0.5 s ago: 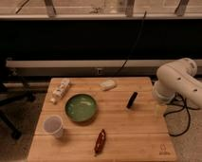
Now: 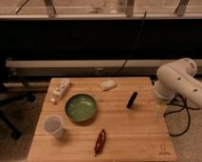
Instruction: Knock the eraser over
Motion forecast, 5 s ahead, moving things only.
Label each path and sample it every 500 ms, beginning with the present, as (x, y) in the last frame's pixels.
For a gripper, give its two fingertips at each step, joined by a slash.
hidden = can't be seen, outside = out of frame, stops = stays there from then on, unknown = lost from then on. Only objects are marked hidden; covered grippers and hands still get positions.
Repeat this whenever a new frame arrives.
robot's right gripper: (156, 117)/(150, 94) (156, 117)/(150, 94) (156, 117)/(150, 94) (155, 115)/(149, 93) (153, 112)/(149, 95) (151, 109)/(148, 96) (150, 103)/(149, 98) (148, 101)/(147, 97) (147, 100)/(146, 96) (145, 100)/(144, 95) (144, 100)/(143, 95)

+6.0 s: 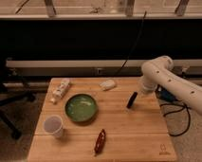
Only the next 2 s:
black rectangular eraser: (132, 100) (132, 100) (131, 100) (126, 99) (120, 98)
robot's right gripper: (140, 100)/(139, 94) (140, 100)/(139, 98) (137, 101)/(137, 100) (133, 100)/(132, 99) (129, 96)/(129, 95)

